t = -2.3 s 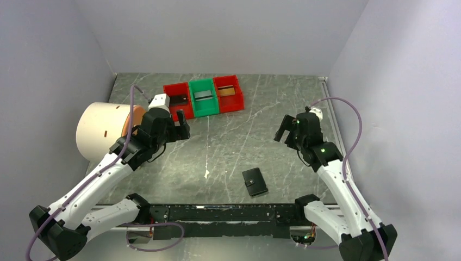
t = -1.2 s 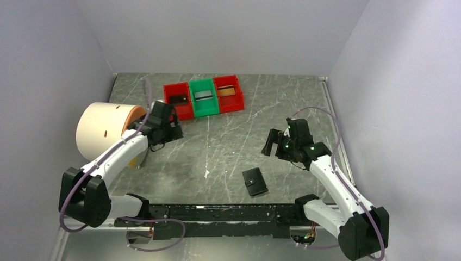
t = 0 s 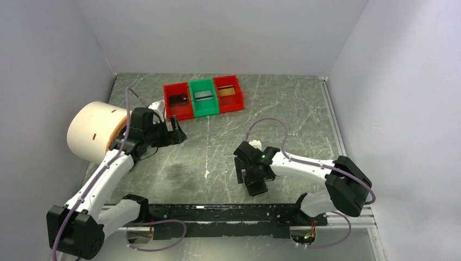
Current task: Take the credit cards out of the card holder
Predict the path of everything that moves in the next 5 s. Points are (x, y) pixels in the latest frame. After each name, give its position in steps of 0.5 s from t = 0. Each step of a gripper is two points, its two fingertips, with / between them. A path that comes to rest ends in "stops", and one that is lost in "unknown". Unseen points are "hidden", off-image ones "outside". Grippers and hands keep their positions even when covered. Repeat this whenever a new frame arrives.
black card holder: (254, 182) (245, 179) (238, 177) (226, 175) (224, 174) (223, 174) (221, 173) stops
robot's left gripper: (169, 140)/(186, 137) (167, 138)/(185, 134) (195, 146)/(211, 147) (191, 143)/(209, 142) (186, 147)/(204, 145) (195, 155)/(210, 153) (195, 158)/(207, 157) (192, 159)/(204, 156) (192, 160)/(204, 157) (200, 170)/(211, 170) (210, 174)/(216, 174)
robot's right gripper: (241, 181)/(262, 178) (224, 171)/(241, 164) (245, 179)/(263, 181) (223, 164)/(237, 165) (234, 164)/(249, 165) (228, 172)/(241, 174) (216, 162)/(231, 163) (217, 171)/(231, 168) (220, 171)/(227, 170) (223, 170)/(226, 170) (225, 170)/(227, 170)

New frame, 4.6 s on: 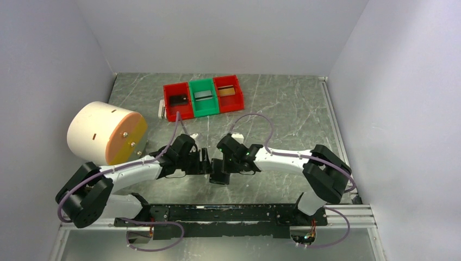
black card holder: (220, 172) (220, 172) (219, 172) (219, 172) (214, 171) (206, 169) (208, 169) (214, 171) stops
robot's left gripper: (202, 172)/(214, 172) (210, 173)/(215, 173) (207, 172)/(214, 172) (207, 170)/(215, 170) (195, 157)/(207, 155) (178, 156)/(195, 151) (181, 156)/(198, 152) (200, 160)/(214, 160) (202, 165)/(215, 164) (200, 165)/(215, 163) (204, 168)/(216, 167)
robot's right gripper: (223, 170)/(226, 170) (226, 169)/(228, 169) (233, 169)/(238, 169) (232, 171)/(235, 171) (227, 167)/(227, 167) (210, 162)/(210, 162) (230, 167)/(230, 167) (239, 172)/(240, 172) stops

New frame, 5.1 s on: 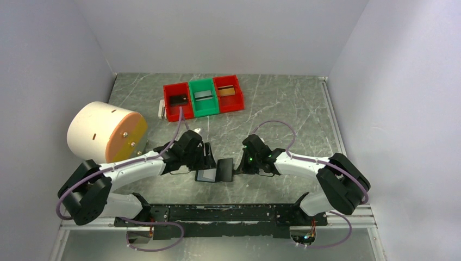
robot's left gripper: (205, 167)/(217, 166) (214, 169)/(224, 168) (220, 171)/(231, 171) (224, 174)/(231, 175) (224, 176)/(232, 176) (226, 178)/(234, 179) (221, 170)/(231, 171) (216, 170)/(225, 170) (213, 172)/(222, 172) stops
robot's right gripper: (238, 171)/(239, 171) (238, 171)/(239, 171) (233, 166)/(239, 167) (237, 162)/(239, 162) (227, 160)/(228, 160) (220, 161)/(222, 161) (226, 166)/(228, 166) (226, 165)/(228, 165) (220, 126)/(227, 128) (214, 106)/(226, 105) (213, 106)/(224, 104)

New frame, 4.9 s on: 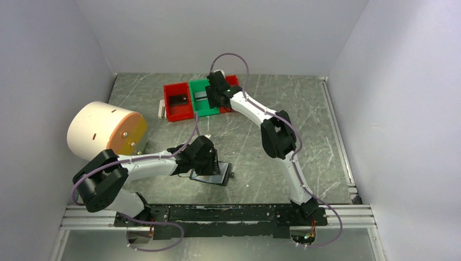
row of red and green bins: (204, 97) (208, 104) (215, 112) stops
robot's left gripper: (212, 173)/(220, 173) (212, 173)/(221, 173) (216, 174)/(224, 174) (217, 174)/(225, 174) (215, 173)/(222, 173) (200, 170)/(211, 169) (204, 172)/(212, 171) (206, 174)/(213, 174) (202, 171)/(212, 170) (204, 173)/(214, 172) (213, 172)/(221, 172)
robot's right gripper: (213, 105)/(224, 103) (218, 115)/(229, 112) (226, 119)/(237, 117) (225, 152)/(229, 152) (218, 169)/(221, 169) (219, 173)/(221, 173) (215, 172)/(219, 173) (211, 168)/(216, 170) (215, 169)/(216, 169) (215, 169)/(216, 170) (216, 167)/(222, 169)

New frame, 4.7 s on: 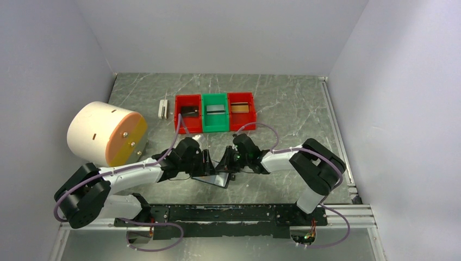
robot's left gripper: (208, 173)/(216, 172) (217, 174)/(224, 174) (219, 180)/(226, 180) (207, 170)/(217, 170) (199, 169)/(208, 168) (201, 171)/(207, 170) (201, 171)/(207, 171) (195, 168)/(205, 168) (199, 170)/(205, 170) stops
robot's right gripper: (215, 169)/(217, 170) (223, 159)/(230, 162) (223, 161)/(226, 162) (215, 171)/(218, 172) (214, 171)/(217, 172) (212, 171)/(215, 172) (214, 171)/(214, 171) (214, 171)/(214, 171) stops

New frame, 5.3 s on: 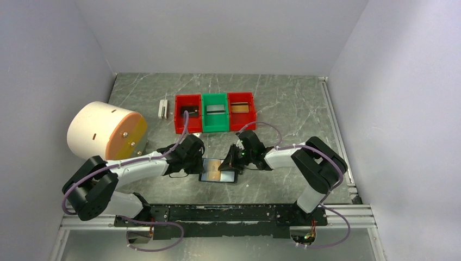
robot's left gripper: (203, 171)/(204, 171) (199, 167)/(208, 167) (210, 172)/(215, 171) stops

